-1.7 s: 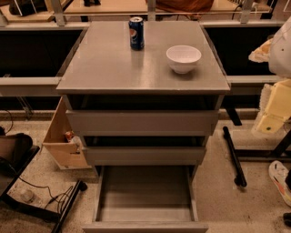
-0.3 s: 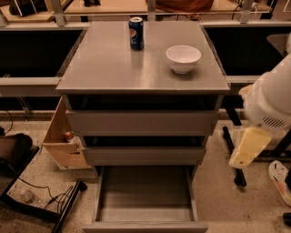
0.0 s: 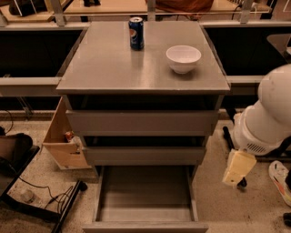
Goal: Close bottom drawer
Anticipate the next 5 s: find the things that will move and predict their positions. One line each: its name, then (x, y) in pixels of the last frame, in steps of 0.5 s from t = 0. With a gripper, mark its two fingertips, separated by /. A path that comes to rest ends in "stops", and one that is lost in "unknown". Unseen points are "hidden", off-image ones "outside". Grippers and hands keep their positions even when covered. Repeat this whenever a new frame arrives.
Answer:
gripper with yellow fingers: (228, 183)/(235, 117) (222, 195)/(231, 137) (220, 198)/(230, 143) (210, 207)/(222, 160) (196, 225)/(211, 190) (190, 231)/(204, 208) (185, 231)/(198, 218) (181, 231)/(192, 224) (176, 231)/(184, 231) (167, 231)/(172, 230) (158, 231)/(161, 229)

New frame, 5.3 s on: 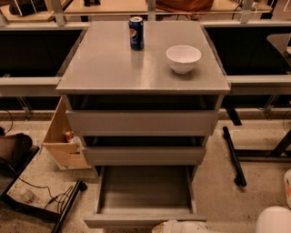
gray drawer: (145, 196) (145, 186) (145, 182) (145, 181) (145, 178) (145, 177) (145, 176) (145, 176) (145, 176) (145, 174) (145, 172)
gripper with yellow fingers: (152, 231)/(154, 228) (147, 216)/(148, 213) (144, 211)/(146, 208) (142, 208)/(144, 206) (141, 204)/(142, 202) (141, 201)/(143, 198) (141, 198)/(143, 195) (140, 200)/(143, 194) (137, 207)/(143, 193) (137, 208)/(146, 189) (137, 208)/(149, 185)

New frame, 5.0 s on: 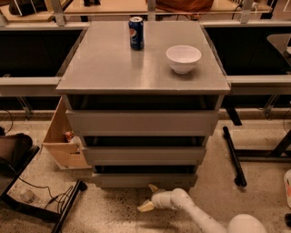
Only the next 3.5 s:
gripper with yellow fingers: (137, 208)/(149, 185) (138, 196)/(145, 183) (139, 184)/(141, 182) (144, 183)/(145, 181) (154, 182)/(156, 179) (174, 176)/(176, 172) (189, 174)/(191, 170) (190, 173)/(192, 169)

